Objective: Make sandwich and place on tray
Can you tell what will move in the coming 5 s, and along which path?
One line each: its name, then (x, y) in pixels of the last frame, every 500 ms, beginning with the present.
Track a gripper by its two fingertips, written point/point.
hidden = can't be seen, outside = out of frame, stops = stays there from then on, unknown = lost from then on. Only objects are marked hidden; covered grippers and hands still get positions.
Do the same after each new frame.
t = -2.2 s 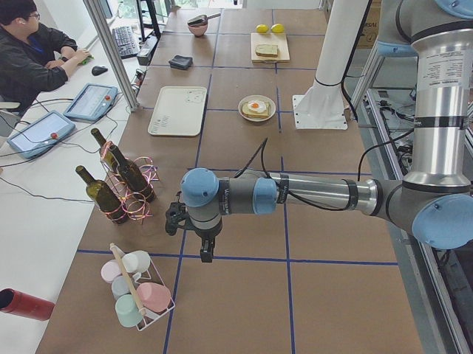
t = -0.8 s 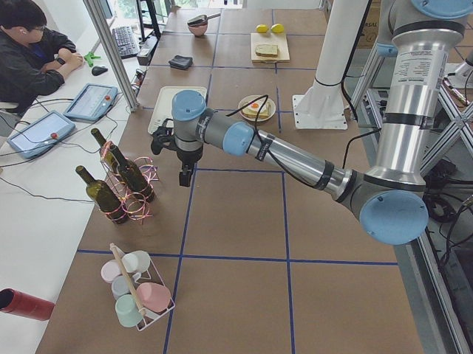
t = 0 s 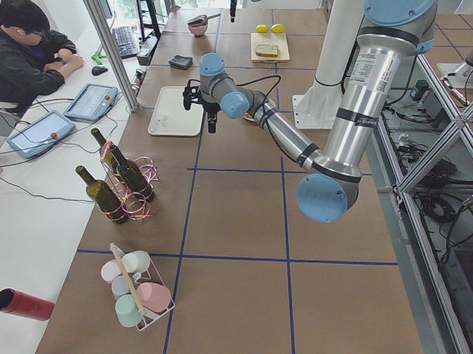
robot's left gripper: (211, 133)/(213, 115) (229, 119)/(228, 102) (238, 109)/(235, 93) stops
robot's right gripper: (233, 22)/(234, 17) (242, 28)/(243, 23) (252, 32)/(253, 27) (261, 43)/(261, 37) (267, 45)/(267, 39) (269, 47)/(268, 42) (269, 48)/(269, 44) (269, 48)/(268, 46) (268, 48)/(268, 47) (267, 46)/(266, 45) (261, 42)/(261, 42)

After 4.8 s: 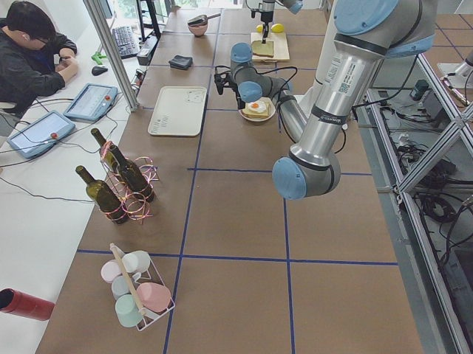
plain bread slice: (262, 49) hidden hidden hidden (257, 107) stops
robot's left gripper: (240, 109)/(236, 92) (240, 109)/(236, 93) (240, 110)/(236, 93) (240, 111)/(236, 95) (240, 111)/(236, 95) (240, 112)/(236, 96) (239, 114)/(235, 98) (248, 119)/(245, 107) (257, 124)/(255, 115) (260, 126)/(258, 119) (260, 124)/(259, 120)
robot's right gripper: (264, 43)/(264, 43) (256, 44)/(256, 44) (244, 56)/(244, 56) (250, 79)/(249, 79) (254, 96)/(254, 95) (255, 99)/(255, 99) (254, 97)/(254, 95) (247, 83)/(248, 80) (240, 75)/(242, 72) (235, 69)/(238, 65) (235, 68)/(238, 64)

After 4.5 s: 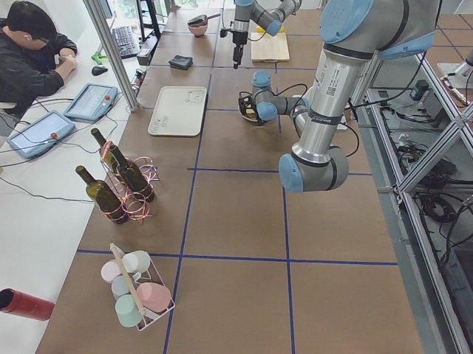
plain bread slice: (257, 107) (257, 106) (256, 105) (253, 102) (245, 94) (224, 92) (197, 93) (184, 97) (177, 101) stops
round white plate: (257, 108) (257, 108) (256, 107) (254, 105) (246, 97) (226, 94) (199, 94) (186, 98) (179, 103) stops
bread slice with fried egg: (256, 108) (255, 108) (255, 108) (253, 105) (245, 97) (225, 95) (198, 96) (185, 100) (178, 104) stops
robot's left gripper: (260, 126)/(258, 119) (260, 124)/(259, 120) (261, 123)/(261, 120) (261, 119)/(261, 117) (257, 108)/(256, 107) (241, 101)/(241, 100) (216, 102)/(216, 101) (194, 108)/(193, 107) (191, 113)/(190, 112) (194, 112)/(193, 111) (196, 114)/(193, 110)
robot's right gripper: (235, 69)/(238, 65) (235, 68)/(238, 64) (234, 67)/(237, 63) (233, 65)/(236, 61) (235, 56)/(237, 49) (237, 45)/(236, 37) (234, 31)/(231, 23) (230, 23)/(228, 16) stops

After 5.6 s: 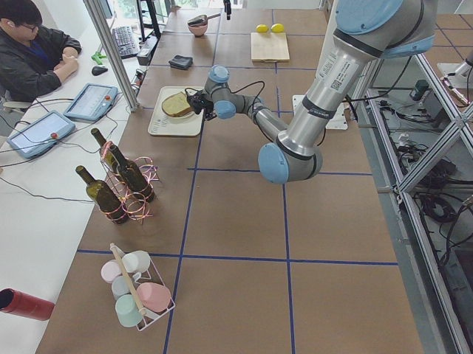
robot's left gripper: (204, 120)/(200, 114) (212, 124)/(206, 109) (198, 147)/(199, 130) (188, 192)/(196, 174) (200, 241)/(207, 216) (205, 254)/(210, 227) stops
robot's right gripper: (229, 19)/(227, 12) (228, 9)/(226, 3) (231, 4)/outside (230, 3)/outside (231, 4)/outside (232, 5)/outside (232, 5)/outside (235, 3)/outside stops

